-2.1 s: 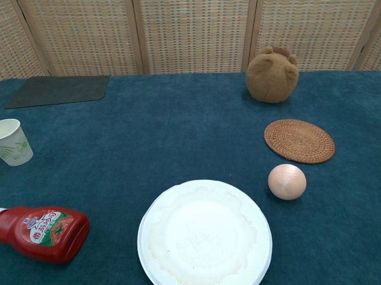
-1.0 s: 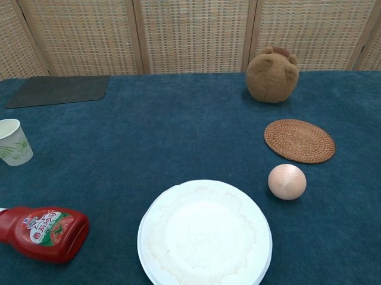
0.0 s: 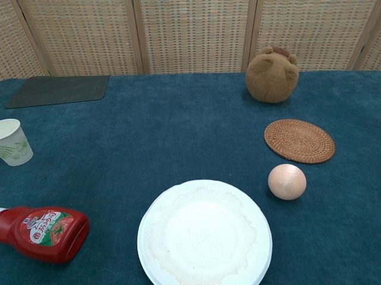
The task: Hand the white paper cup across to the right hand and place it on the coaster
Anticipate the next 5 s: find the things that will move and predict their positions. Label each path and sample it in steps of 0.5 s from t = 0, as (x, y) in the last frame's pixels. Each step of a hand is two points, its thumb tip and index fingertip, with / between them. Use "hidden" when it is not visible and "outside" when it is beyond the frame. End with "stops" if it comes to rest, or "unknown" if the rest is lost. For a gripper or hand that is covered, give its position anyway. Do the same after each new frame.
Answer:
white paper cup: (13, 142) (13, 142) (13, 142) (13, 142) (36, 124) (110, 96) (171, 105) (198, 117) (206, 124) (202, 125) (202, 125)
left robot hand: outside (0, 140)/(24, 102) (0, 150)/(29, 122) (2, 146)/(18, 122) (27, 129)/(42, 104) (102, 100)/(117, 76) (163, 110)/(179, 86) (185, 123)/(205, 96) (176, 126)/(203, 89) (148, 117)/(174, 70) (85, 106)/(108, 49)

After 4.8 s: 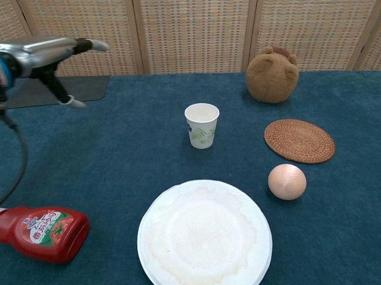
white paper cup: (202, 125) (202, 125) (202, 125) (202, 125) (202, 125) (202, 125) (203, 126) (212, 123) (231, 110) (289, 120) (300, 118)
right robot hand: outside outside outside (267, 122)/(232, 55) (217, 119)/(188, 72) (214, 132)/(189, 94) (214, 139)/(195, 107) (219, 134)/(207, 107) (238, 121)/(225, 94) (295, 130)/(282, 105) (306, 128)/(293, 102)

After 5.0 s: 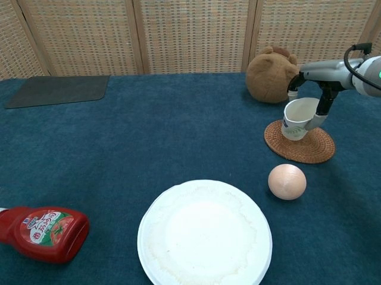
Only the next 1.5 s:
right robot hand: (306, 128)/(293, 102) (313, 130)/(290, 95) (339, 123)/(313, 74) outside

